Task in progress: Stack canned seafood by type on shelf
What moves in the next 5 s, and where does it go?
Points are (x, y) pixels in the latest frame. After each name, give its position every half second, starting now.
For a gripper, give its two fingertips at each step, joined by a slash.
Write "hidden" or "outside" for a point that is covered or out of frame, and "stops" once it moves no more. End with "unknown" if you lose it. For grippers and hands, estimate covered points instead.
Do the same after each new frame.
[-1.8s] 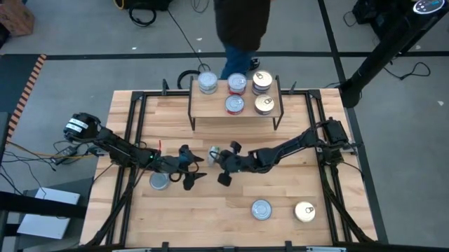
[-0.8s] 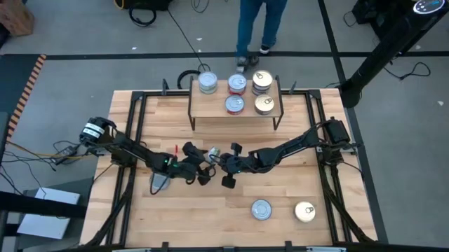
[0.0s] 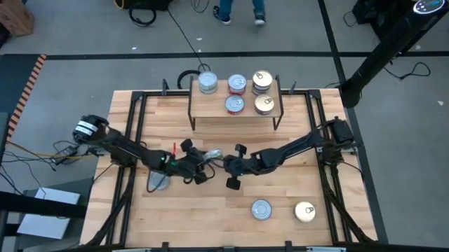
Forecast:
green-label silver can: (213, 155) (215, 135) (209, 116) (207, 107) (208, 106) (209, 106) (209, 104) (209, 105) (210, 109) (210, 111) (210, 106)
robot's left gripper: (208, 153)/(210, 159) (207, 132)/(210, 139) (205, 114)/(206, 119) (204, 104)/(206, 110) (204, 102)/(207, 110) (205, 103)/(208, 112) (206, 102)/(209, 112) (208, 106)/(210, 115) (215, 125)/(215, 127) (214, 121)/(214, 121) (212, 114)/(212, 114)
robot's right gripper: (224, 167)/(224, 167) (237, 164)/(237, 164) (237, 165)/(237, 164) (237, 165)/(237, 164) (237, 165)/(237, 164) (237, 165)/(237, 165) (237, 165)/(237, 165) (237, 165)/(237, 165) (239, 169)/(239, 169) stops

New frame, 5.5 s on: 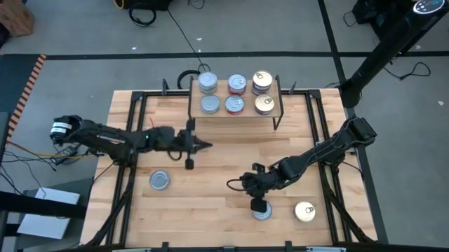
red-label silver can: (261, 209) (261, 209) (261, 209) (250, 196) (240, 183) (238, 180) (237, 178) (236, 178) hidden (224, 190) (224, 192)
robot's left gripper: (212, 144)/(212, 144) (203, 165)/(202, 166) (203, 170)/(203, 171) stops
robot's right gripper: (246, 194)/(246, 192) (259, 199)/(259, 195) (259, 200)/(259, 198) (255, 185)/(256, 185) (245, 176)/(247, 175) (238, 191)/(239, 185) (238, 193)/(238, 187) (237, 189)/(237, 189) (230, 185)/(230, 185) (225, 191)/(225, 191) (222, 194)/(223, 194)

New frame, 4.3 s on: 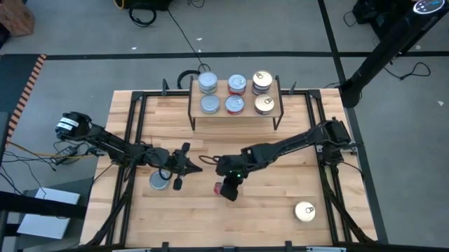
red-label silver can: (224, 190) (224, 191) (224, 193) (224, 193) (224, 193) (224, 193) (226, 193) hidden (231, 115) (232, 109) (234, 102)
robot's right gripper: (224, 191)/(224, 191) (226, 190)/(226, 190) (222, 192)/(222, 192) (223, 192)/(224, 191) (222, 194)/(224, 182) (224, 195)/(227, 182) (226, 198)/(229, 186) (229, 195)/(229, 187) (229, 143)/(229, 137) (235, 110)/(234, 103) (235, 109)/(234, 99)

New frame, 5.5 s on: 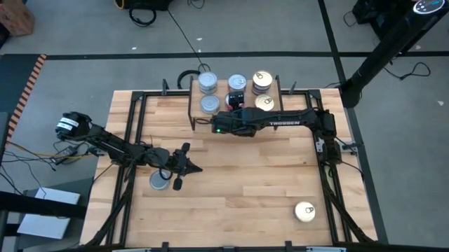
robot's left gripper: (202, 171)/(202, 171) (202, 171)/(202, 171) (202, 171)/(202, 171) (201, 171)/(201, 171) (201, 173)/(201, 173) (184, 176)/(184, 177) (166, 186)/(166, 187) (165, 187)/(166, 191) (164, 187)/(166, 191) (167, 190)/(167, 190) (161, 181)/(162, 184)
robot's right gripper: (235, 111)/(234, 99) (233, 108)/(234, 96) (237, 111)/(238, 98) (227, 124)/(228, 117) (218, 146)/(218, 146) (219, 163)/(219, 163) (221, 171)/(221, 170) (218, 166)/(218, 166) stops

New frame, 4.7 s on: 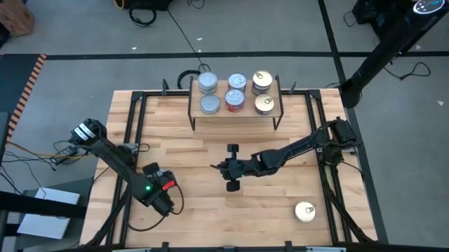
green-label silver can: (159, 178) (157, 173) (155, 172) (156, 172) (169, 181) (185, 187) (185, 187) (183, 185) stops
robot's left gripper: (163, 184)/(164, 185) (161, 182)/(163, 186) (158, 178)/(160, 182) (158, 178)/(159, 182) (169, 186)/(169, 186) (190, 192)/(190, 192) (184, 178)/(184, 178) (182, 176)/(182, 179) (179, 173)/(179, 176) (174, 174)/(174, 174) (176, 171)/(177, 173)

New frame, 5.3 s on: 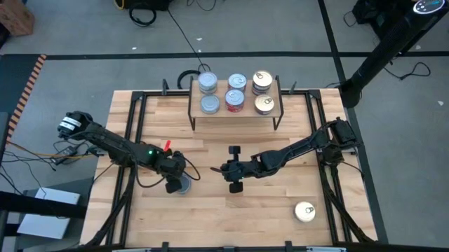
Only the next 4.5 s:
robot's left gripper: (178, 174)/(178, 176) (178, 175)/(178, 175) (181, 173)/(181, 173) (183, 171)/(183, 171) (179, 168)/(180, 172) (179, 172)/(180, 175) (179, 172)/(179, 172) (184, 168)/(184, 168) (178, 168)/(178, 168) (179, 176)/(179, 176)
robot's right gripper: (221, 169)/(221, 169) (221, 169)/(221, 169) (219, 174)/(219, 174) (218, 175)/(218, 175) (218, 175)/(218, 175) (218, 175)/(218, 175) (218, 175)/(217, 175) (217, 177)/(217, 176) (211, 185)/(211, 184) (195, 190)/(195, 189)

